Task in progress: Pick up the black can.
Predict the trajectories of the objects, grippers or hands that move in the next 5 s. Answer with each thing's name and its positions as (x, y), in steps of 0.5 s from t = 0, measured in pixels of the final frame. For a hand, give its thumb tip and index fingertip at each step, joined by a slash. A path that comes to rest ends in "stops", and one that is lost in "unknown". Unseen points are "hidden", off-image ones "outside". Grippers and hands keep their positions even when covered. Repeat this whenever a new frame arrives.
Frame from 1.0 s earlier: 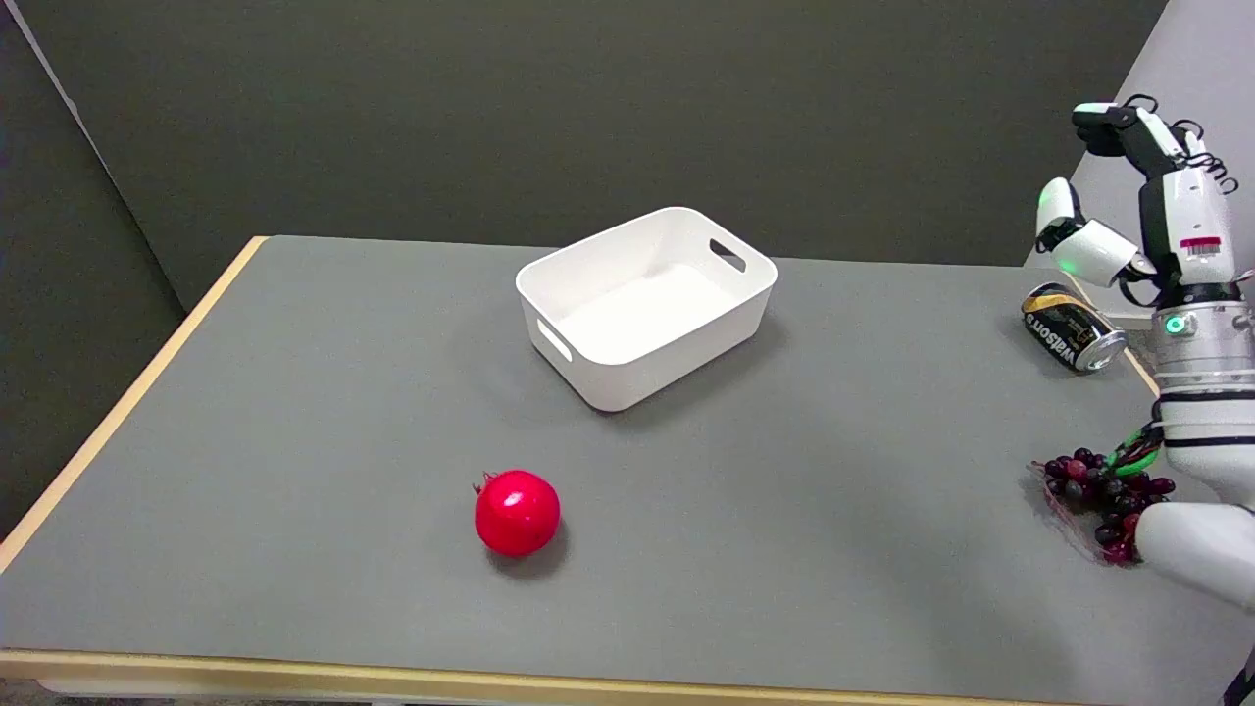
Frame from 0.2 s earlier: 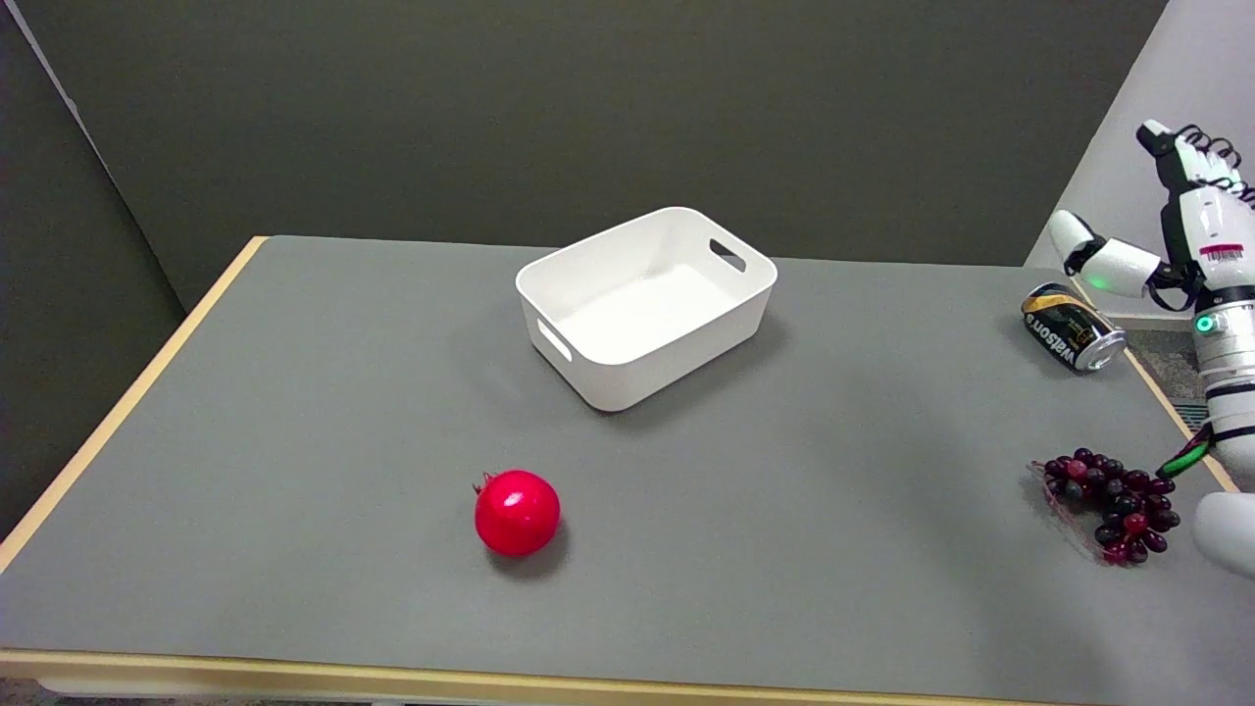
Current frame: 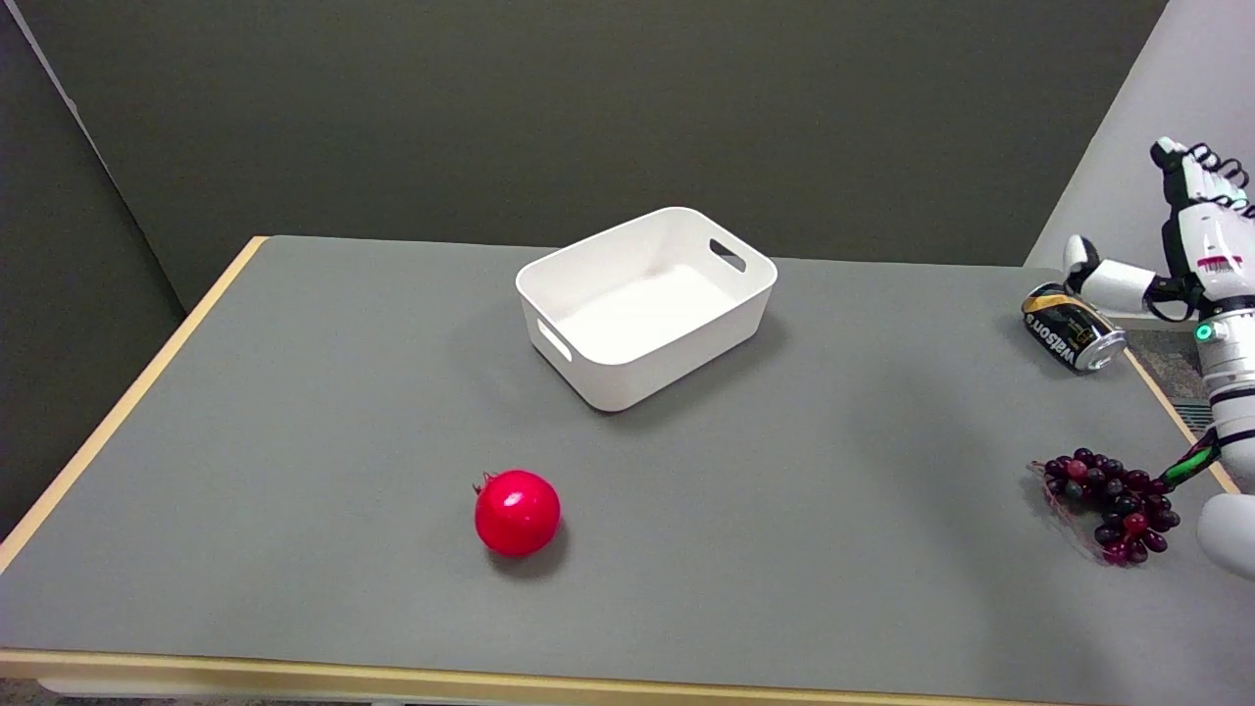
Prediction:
black can: (1073, 328) (1073, 328) (1073, 328) (1073, 328) (1073, 328) (1073, 328) (1072, 328) (1072, 329) (1071, 331) (1047, 321) (1018, 308)
white robot hand: (1077, 241)/(1159, 147) (1053, 284)/(1145, 203) (1027, 322)/(1113, 238) (1022, 315)/(1105, 254) (1024, 311)/(1108, 265) (1006, 303)/(1087, 259) (998, 309)/(1074, 269) (1006, 326)/(1074, 281) (1014, 342)/(1073, 294) (999, 333)/(1050, 285) (977, 317)/(1021, 271)

